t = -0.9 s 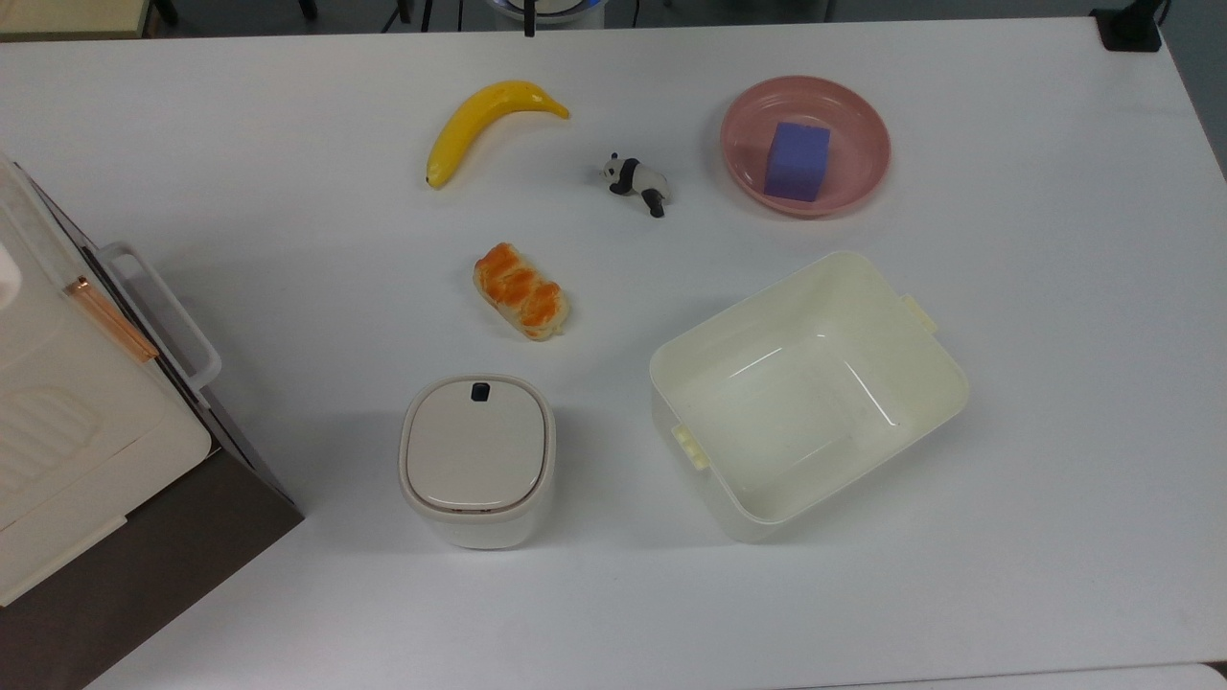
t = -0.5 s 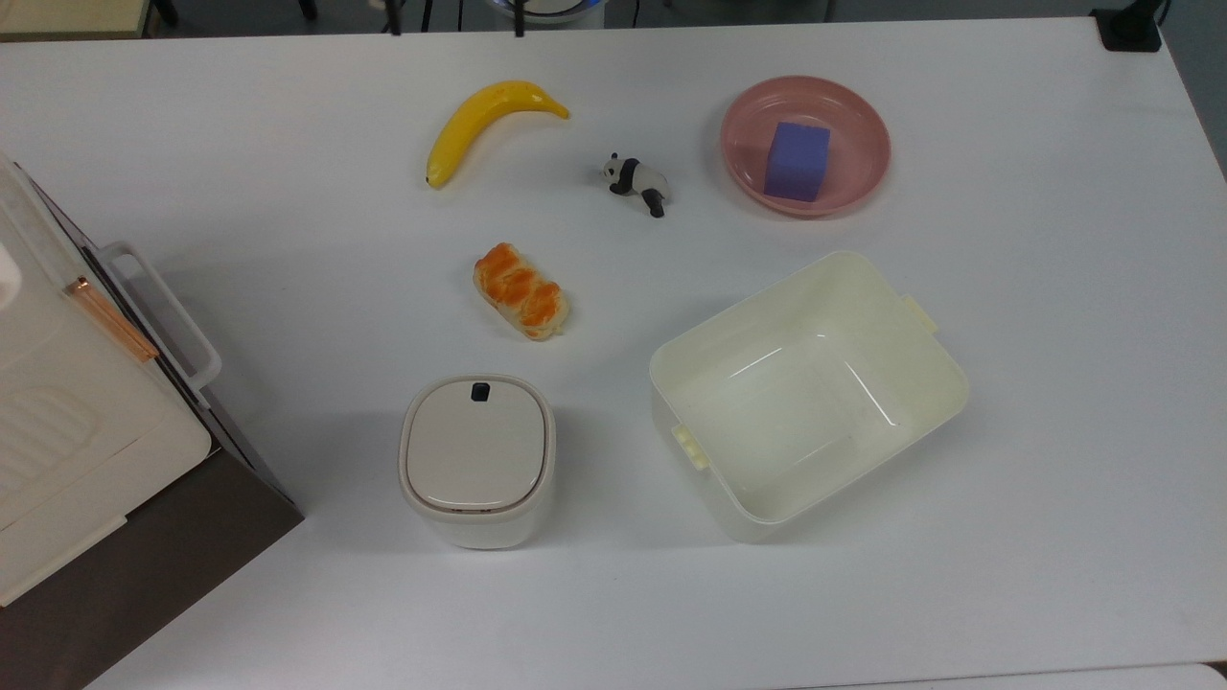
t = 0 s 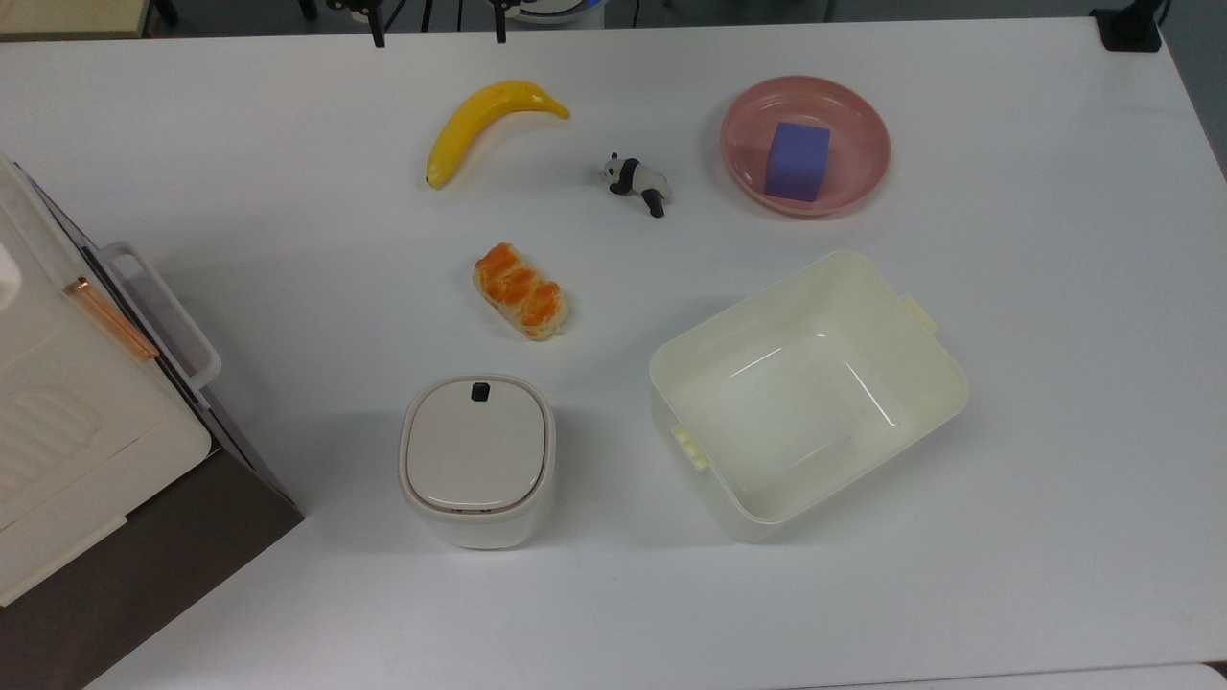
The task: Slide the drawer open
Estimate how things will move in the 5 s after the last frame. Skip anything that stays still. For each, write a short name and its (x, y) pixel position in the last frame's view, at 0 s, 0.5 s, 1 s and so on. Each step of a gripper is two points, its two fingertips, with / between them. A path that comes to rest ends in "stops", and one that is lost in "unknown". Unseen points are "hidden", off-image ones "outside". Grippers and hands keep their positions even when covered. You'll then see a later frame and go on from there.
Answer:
gripper: (385, 41)/(494, 38) (350, 81)/(458, 65) (317, 156)/(423, 135) (267, 230)/(369, 209) (208, 269)/(308, 247) (173, 292)/(273, 265) (158, 316)/(250, 288) (172, 318)/(230, 300) (177, 313)/(202, 306) stops

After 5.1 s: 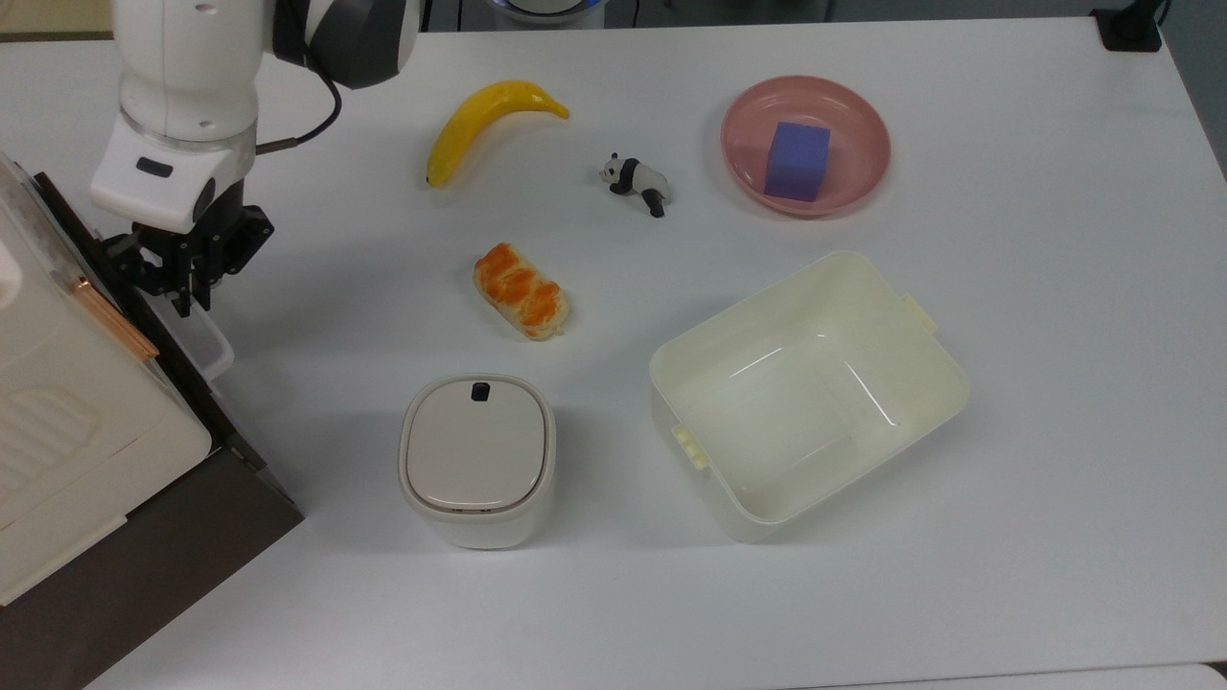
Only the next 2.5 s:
brown wooden drawer with white handle: (105, 341) (153, 315) (185, 299) stops
gripper: (185, 309)/(198, 306) (233, 285)/(246, 282) (267, 268)/(279, 265) (283, 268)/(352, 256) (378, 223)/(476, 216) (435, 171)/(538, 180)

